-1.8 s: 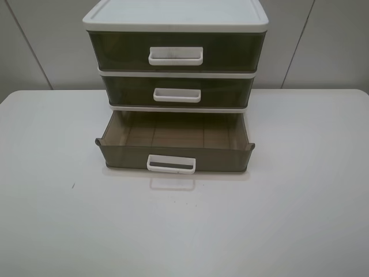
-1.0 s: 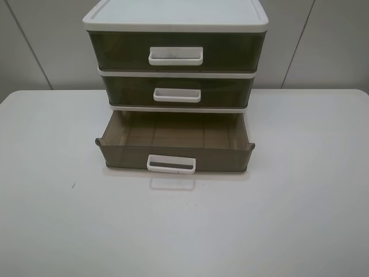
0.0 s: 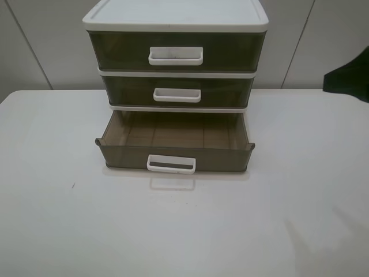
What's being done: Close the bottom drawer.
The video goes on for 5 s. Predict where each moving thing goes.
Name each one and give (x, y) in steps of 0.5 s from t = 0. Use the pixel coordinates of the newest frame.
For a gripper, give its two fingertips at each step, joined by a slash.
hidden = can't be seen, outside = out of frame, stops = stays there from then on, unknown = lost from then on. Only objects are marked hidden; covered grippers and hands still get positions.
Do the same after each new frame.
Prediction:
translucent olive drawer with white handle: (175, 140) (175, 140) (175, 140) (175, 140) (175, 140) (175, 140) (176, 137) (177, 134) (178, 130) (178, 128) (178, 126)
black robot gripper: (323, 89)/(325, 77) (196, 135)/(198, 123) (192, 144)/(194, 134) (187, 153)/(189, 144) (182, 152)/(185, 144) (178, 154)/(181, 147) (174, 150)/(177, 144) (174, 145)/(178, 140) (176, 140)/(180, 136) (174, 137)/(178, 132) (172, 134)/(176, 130)

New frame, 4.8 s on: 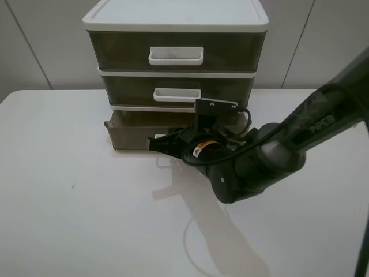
translucent olive drawer with white handle: (178, 126) (178, 125) (178, 123) (178, 121) (178, 118) stops
black robot gripper: (171, 135)/(175, 130) (173, 133)/(177, 128) (171, 130)/(175, 126) (168, 128)/(172, 124) (165, 126)/(170, 123) (165, 125)/(170, 122) (172, 132)/(175, 127) (225, 125)/(228, 117) (305, 114)/(307, 102) (360, 107)/(363, 91) outside

